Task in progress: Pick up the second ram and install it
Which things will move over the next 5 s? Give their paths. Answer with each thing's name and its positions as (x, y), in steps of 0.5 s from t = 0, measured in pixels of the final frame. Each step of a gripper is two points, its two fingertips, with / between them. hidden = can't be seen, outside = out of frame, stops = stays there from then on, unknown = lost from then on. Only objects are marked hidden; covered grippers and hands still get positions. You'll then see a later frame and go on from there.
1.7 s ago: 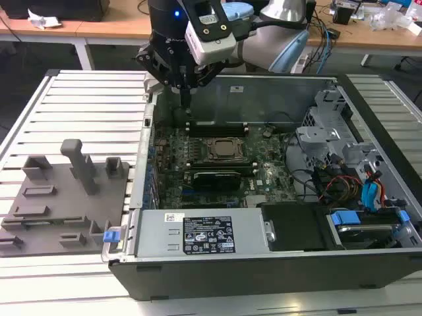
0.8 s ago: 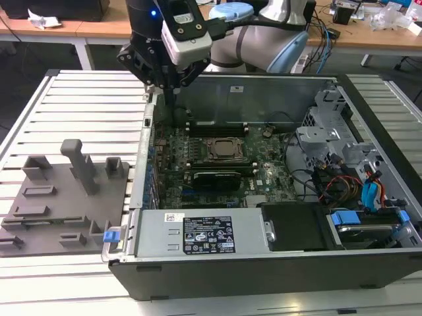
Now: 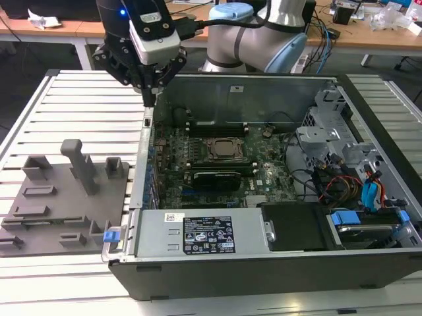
black robot gripper: (147, 107)/(152, 107) (135, 107)/(141, 107) (120, 107)/(126, 107) (104, 107)/(109, 107) (89, 107)/(95, 107) (74, 107)/(79, 107) (60, 107)/(65, 107) (45, 107)/(50, 107) (28, 107)/(34, 107) (14, 108)/(19, 108) (11, 111)/(16, 111)

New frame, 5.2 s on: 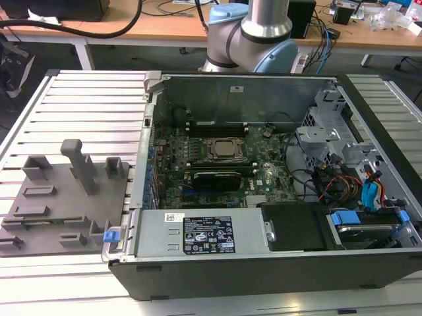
black robot gripper: (10, 113)/(15, 113) (8, 118)/(13, 118) (6, 123)/(11, 123) (3, 130)/(8, 130) (1, 136)/(6, 136) stops

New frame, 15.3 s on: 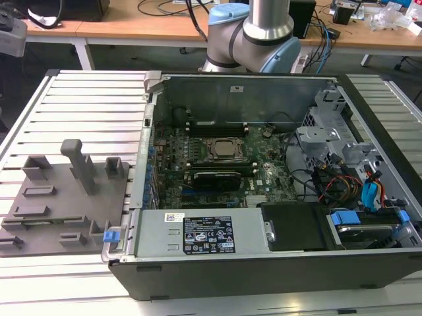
black robot gripper: (0, 144)/(8, 131) (1, 152)/(12, 138) (3, 158)/(15, 143) (7, 163)/(18, 148) (10, 167)/(22, 152) (14, 172)/(25, 156) (18, 178)/(29, 163) (23, 185)/(34, 169) (27, 190)/(38, 174) (30, 193)/(40, 178) (32, 194)/(41, 179)

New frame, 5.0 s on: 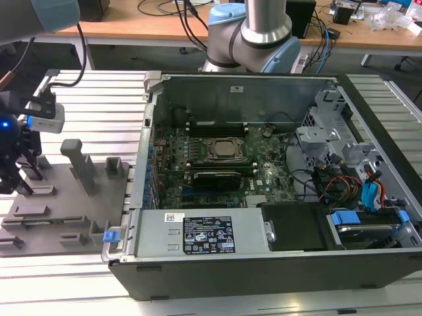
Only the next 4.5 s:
black robot gripper: (32, 194)/(41, 179) (33, 195)/(42, 181) (34, 196)/(43, 182) (35, 197)/(42, 182) (37, 203)/(44, 188) (43, 215)/(50, 201) (45, 222)/(52, 207) (48, 224)/(53, 213) (52, 225)/(55, 218) (53, 224)/(54, 219)

